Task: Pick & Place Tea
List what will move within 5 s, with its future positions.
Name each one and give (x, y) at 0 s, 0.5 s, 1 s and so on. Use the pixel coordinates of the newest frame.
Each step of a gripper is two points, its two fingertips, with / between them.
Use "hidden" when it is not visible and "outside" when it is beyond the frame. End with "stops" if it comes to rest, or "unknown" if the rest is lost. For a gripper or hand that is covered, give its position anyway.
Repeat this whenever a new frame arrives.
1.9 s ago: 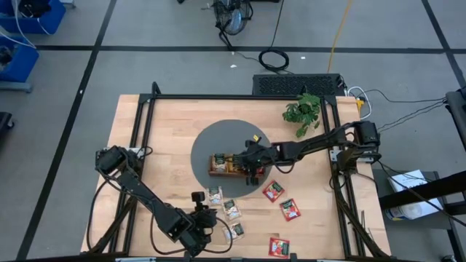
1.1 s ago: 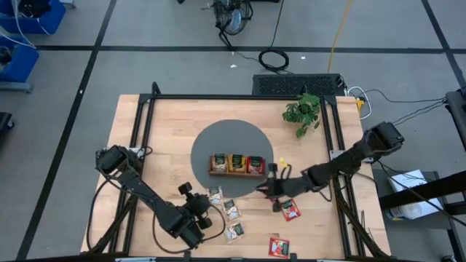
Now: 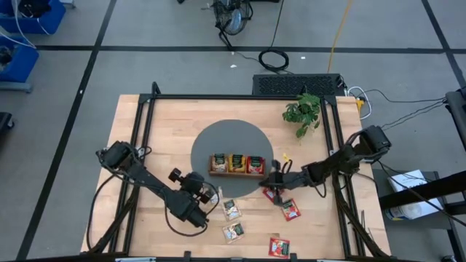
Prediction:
white tea packet: (234, 232) (234, 232) (234, 232) (234, 232) (234, 232) (238, 231) (240, 231) (244, 227) (248, 223) (251, 220) (253, 218)
robot's left gripper: (196, 173)/(197, 174) (201, 176)/(203, 177) (201, 176)/(203, 178) (205, 184)/(206, 185) (220, 208)/(221, 210) (227, 230)/(227, 232) (233, 231)/(233, 233) (236, 234)/(235, 236) (240, 225)/(239, 227) (241, 222)/(241, 224) (244, 219)/(244, 221)
robot's right gripper: (257, 184)/(257, 184) (257, 178)/(257, 178) (257, 174)/(257, 174) (255, 188)/(255, 188) (256, 203)/(256, 203) (254, 215)/(254, 215) (255, 214)/(255, 214) (255, 214)/(255, 214) (260, 222)/(259, 220) (264, 219)/(263, 215) (266, 217)/(266, 214)

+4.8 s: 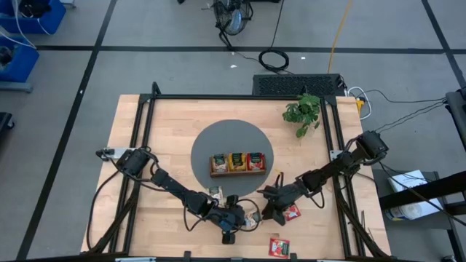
white tea packet: (252, 219) (253, 218) (255, 216) (257, 216) (259, 217) (260, 219) (260, 221) (260, 221) (260, 219) (261, 216) (262, 214)
robot's left gripper: (241, 221)/(241, 223) (244, 218)/(244, 220) (244, 220)/(244, 223) (244, 221)/(244, 223) (247, 224)/(247, 227) (252, 218)/(252, 220) (250, 215)/(251, 217) (250, 214)/(250, 216) (250, 212)/(250, 215) (250, 210)/(250, 212) (251, 207)/(252, 209)
robot's right gripper: (264, 219)/(264, 215) (268, 214)/(269, 210) (271, 209)/(272, 206) (270, 209)/(271, 205) (270, 209)/(271, 205) (270, 209)/(271, 205) (269, 209)/(270, 205) (272, 220)/(272, 216) (267, 218)/(269, 215) (267, 218)/(268, 215) (263, 211)/(264, 208)

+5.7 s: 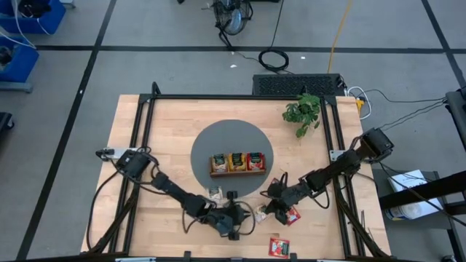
white tea packet: (263, 212) hidden hidden hidden hidden hidden hidden hidden hidden (220, 162) (220, 162)
robot's left gripper: (251, 213)/(251, 215) (228, 222)/(228, 225) (209, 221)/(209, 223) (206, 221)/(206, 223) (204, 218)/(204, 221) (204, 218)/(205, 220) (205, 217)/(205, 219) (206, 216)/(206, 219) (238, 234)/(238, 237) (255, 211)/(255, 213) (248, 218)/(247, 220)
robot's right gripper: (264, 211)/(264, 211) (255, 207)/(255, 207) (240, 171)/(240, 171) (225, 162)/(225, 162) (221, 160)/(221, 160) (222, 160)/(222, 160) (221, 163)/(220, 158) (224, 169)/(222, 162) (262, 197)/(262, 196) (273, 195)/(273, 195) (270, 191)/(270, 191)

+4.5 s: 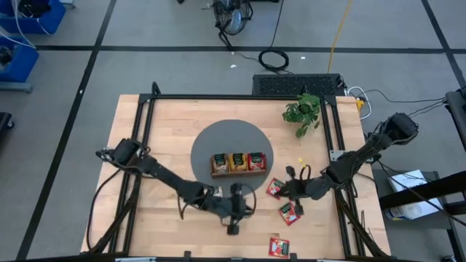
red tea packet: (277, 188) (276, 188) (276, 188) (273, 191) (256, 204) (256, 205) (257, 206) (258, 205) stops
robot's left gripper: (255, 211)/(255, 213) (248, 218)/(247, 220) (244, 219)/(244, 221) (242, 225)/(242, 227) (247, 220)/(246, 222) (253, 215)/(252, 217) (252, 211)/(252, 214) (250, 210)/(250, 212) (250, 210)/(250, 212) (250, 210)/(250, 212) (254, 208)/(254, 210)
robot's right gripper: (273, 195)/(273, 195) (270, 191)/(270, 191) (273, 187)/(273, 187) (270, 194)/(270, 194) (256, 207)/(256, 207) (254, 209)/(254, 209) (257, 211)/(257, 210) (264, 203)/(264, 197) (265, 207)/(266, 200) (266, 203)/(267, 198) (265, 203)/(266, 200)

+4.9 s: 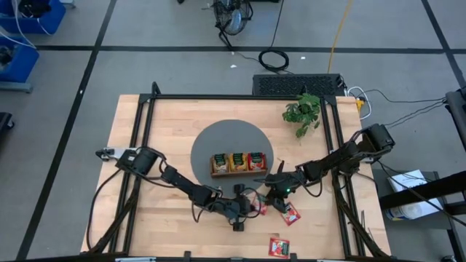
red tea packet: (260, 205) (263, 203) (260, 186) (258, 169) (256, 160) stops
robot's left gripper: (253, 208)/(253, 210) (254, 208)/(254, 210) (246, 219)/(246, 221) (231, 225)/(231, 227) (228, 224)/(228, 226) (228, 224)/(228, 227) (228, 224)/(228, 227) (222, 227)/(222, 230) (231, 228)/(230, 231) (233, 225)/(233, 227) (233, 219)/(233, 221)
robot's right gripper: (265, 204)/(266, 200) (265, 201)/(265, 201) (262, 199)/(262, 199) (261, 165)/(261, 165) (258, 164)/(258, 164) (260, 163)/(260, 163) (258, 165)/(258, 164) (253, 164)/(254, 158) (249, 204)/(248, 198) (238, 205)/(238, 203) (233, 195)/(233, 195)

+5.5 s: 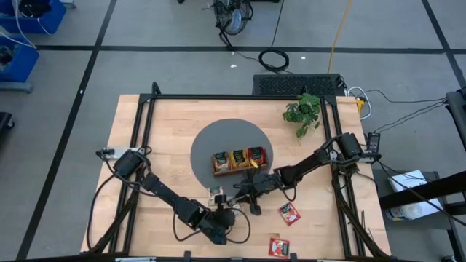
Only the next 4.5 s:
robot's left gripper: (231, 219)/(231, 221) (230, 219)/(230, 221) (230, 219)/(230, 221) (232, 218)/(232, 220) (236, 216)/(236, 218) (232, 228)/(231, 230) (227, 222)/(227, 224) (233, 214)/(234, 220) (231, 200)/(234, 215) (232, 208)/(233, 212)
robot's right gripper: (234, 200)/(234, 197) (236, 197)/(236, 192) (238, 203)/(237, 197) (237, 204)/(236, 200) (237, 204)/(236, 203) (236, 204)/(236, 204) (241, 214)/(241, 214) (244, 209)/(244, 209) stops

